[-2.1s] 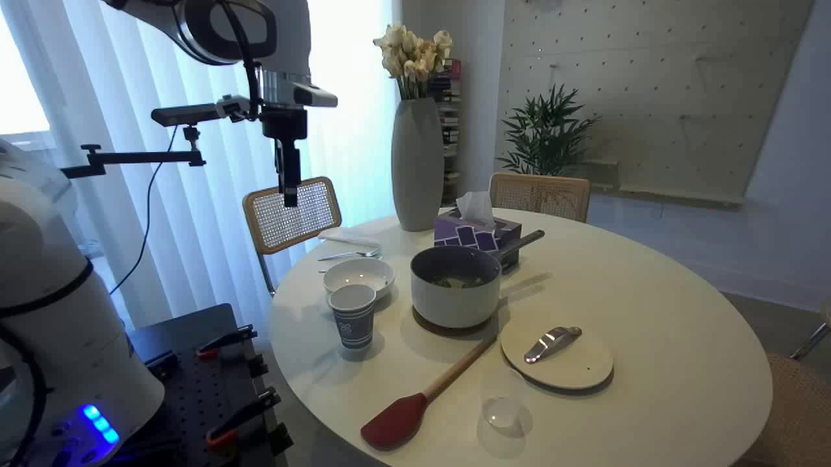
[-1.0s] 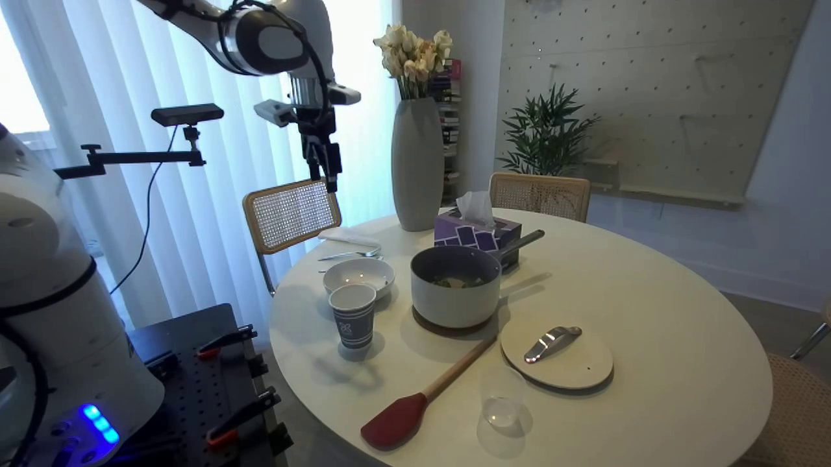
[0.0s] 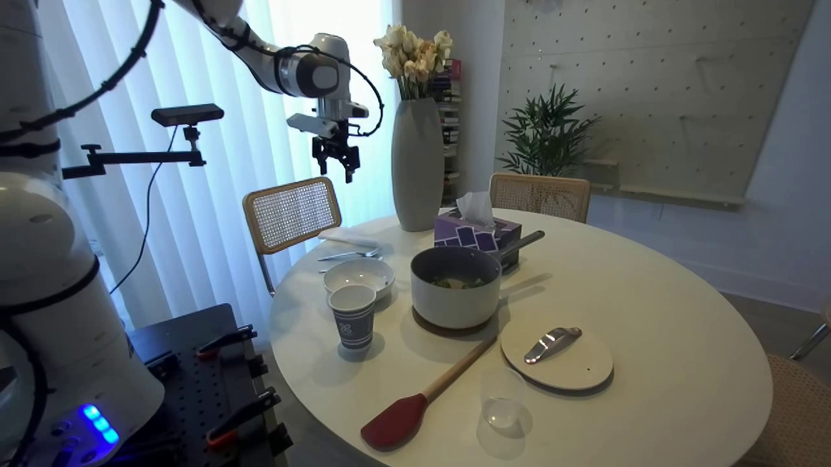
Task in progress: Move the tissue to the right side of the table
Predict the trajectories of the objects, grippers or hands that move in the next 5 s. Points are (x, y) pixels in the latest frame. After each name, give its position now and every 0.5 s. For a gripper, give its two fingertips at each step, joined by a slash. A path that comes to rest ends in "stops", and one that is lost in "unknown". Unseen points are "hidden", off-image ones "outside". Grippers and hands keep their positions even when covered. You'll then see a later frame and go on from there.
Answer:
gripper: (349, 182)/(326, 174) (351, 191)/(326, 186) (351, 201)/(327, 198) (358, 213)/(334, 212) (360, 225)/(336, 224) (360, 232)/(336, 231) (358, 236)/(335, 235) (357, 237)/(334, 236) (355, 240)/(333, 239) (350, 240)/(341, 239) (353, 232)/(352, 232)

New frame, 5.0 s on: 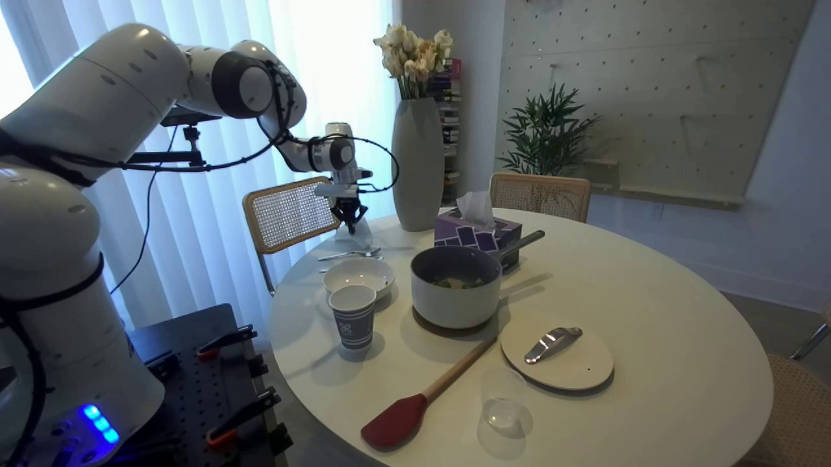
white tissue: (355, 236) (365, 208) (367, 189) (370, 177) (378, 181) (388, 191) (397, 230) (403, 269) (394, 299) (385, 325) (384, 344)
gripper: (353, 232)/(352, 232) (362, 203)/(362, 203) (362, 181)/(362, 181) (362, 167)/(362, 167) (366, 167)/(365, 167) (372, 176)/(372, 176) (379, 215)/(379, 215) (382, 256)/(382, 256) (374, 287)/(373, 287) (364, 313)/(363, 313) (363, 332)/(363, 331)

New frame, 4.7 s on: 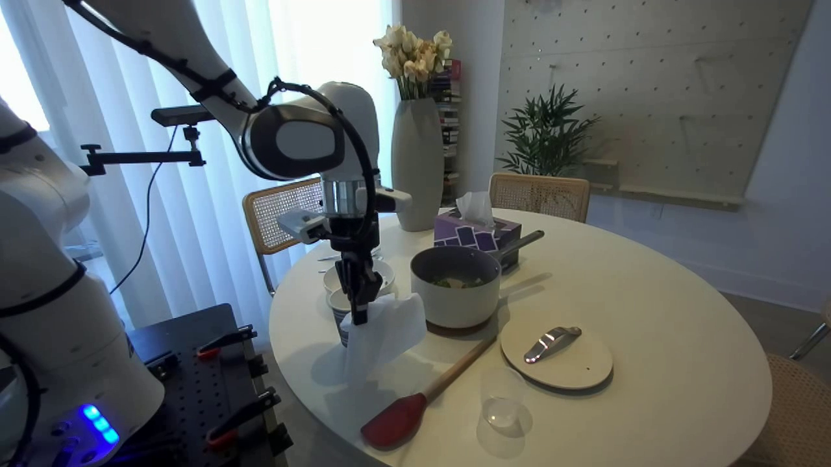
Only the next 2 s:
white tissue: (383, 335) (384, 353) (390, 380) (408, 392) (408, 393)
gripper: (362, 322)/(362, 322) (365, 337)/(365, 337) (374, 343)/(368, 338) (392, 333)/(372, 321) (396, 277)/(371, 266)

